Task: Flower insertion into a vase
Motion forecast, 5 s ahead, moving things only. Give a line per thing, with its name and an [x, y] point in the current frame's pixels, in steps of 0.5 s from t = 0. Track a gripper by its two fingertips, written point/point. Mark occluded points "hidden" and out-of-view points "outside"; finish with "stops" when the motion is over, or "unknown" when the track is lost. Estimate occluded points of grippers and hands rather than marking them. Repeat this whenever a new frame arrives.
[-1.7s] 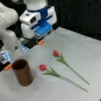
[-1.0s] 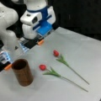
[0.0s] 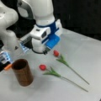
red tulip: [63, 77] [63, 77] [63, 77] [63, 77] [63, 77] [63, 77] [63, 77] [63, 77] [63, 76] [60, 68] [45, 55]
gripper: [47, 53]/[55, 44] [51, 63]/[59, 55] [54, 72]/[62, 63] [56, 77]/[63, 68] [57, 80]/[64, 70] [58, 81]/[65, 72] [58, 82]/[64, 74] [61, 79]/[62, 78] [62, 77]/[62, 77] [58, 68]/[58, 68] [47, 62]/[48, 62]

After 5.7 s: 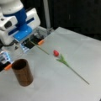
red tulip: [24, 37] [14, 39] [3, 41] [1, 41] [0, 41] [1, 39] [1, 40] [1, 41] [2, 43] [4, 45] [7, 48]
gripper: [27, 42]/[27, 41] [14, 44]/[15, 43] outside/[1, 43] outside outside outside outside outside outside outside [3, 47]/[4, 46]

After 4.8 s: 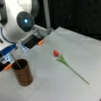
red tulip: [6, 47] [8, 51] [10, 55] [12, 57] stops
gripper: [1, 43]/[2, 43] [6, 52]/[7, 51] [11, 58]/[12, 58] [12, 62]/[16, 59] [9, 64]/[20, 56] [14, 62]/[26, 53] [23, 58]/[35, 49] [30, 52]/[41, 43] [39, 50]/[48, 42] [50, 50]/[59, 43] [57, 56]/[65, 48]

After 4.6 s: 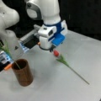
red tulip: [71, 68] [71, 68] [71, 68] [71, 68] [71, 68] [71, 68] [71, 67] [72, 66] [71, 55] [62, 46] [54, 42]
gripper: [52, 51]/[60, 43] [58, 57]/[66, 49] [62, 62]/[69, 54] [64, 66]/[71, 58] [66, 70]/[73, 62] [66, 71]/[73, 63] [68, 68]/[71, 65] [70, 66]/[70, 65] [69, 58]/[70, 58] [60, 43]/[60, 42] [51, 42]/[51, 42]

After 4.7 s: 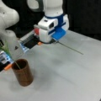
red tulip: [59, 42] [51, 42] [44, 42] [38, 41] [36, 41] [33, 40] [24, 41] [15, 43] [5, 45] [4, 44] [2, 43]
gripper: [56, 42]/[56, 42] [49, 42]/[50, 41] [42, 41]/[43, 41] [37, 42]/[37, 42] [36, 42]/[37, 42] [33, 40]/[33, 40] [26, 40]/[26, 39] [19, 43]/[19, 42] [6, 47]/[6, 46] [2, 45]/[3, 45] [1, 44]/[1, 44]

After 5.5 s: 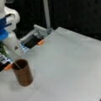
red tulip: [1, 42] [3, 43] [4, 44] [5, 46] [8, 48] [9, 50] [9, 51] [9, 51] [12, 53] [15, 54] [16, 54]
gripper: outside [2, 40]/[3, 39] [1, 41]/[1, 40] [1, 41]/[1, 41] [4, 45]/[5, 44] [7, 48]/[7, 48] [8, 49]/[8, 49] [9, 52]/[9, 52] [11, 54]/[11, 54] [11, 61]/[18, 56] [9, 62]/[20, 55]

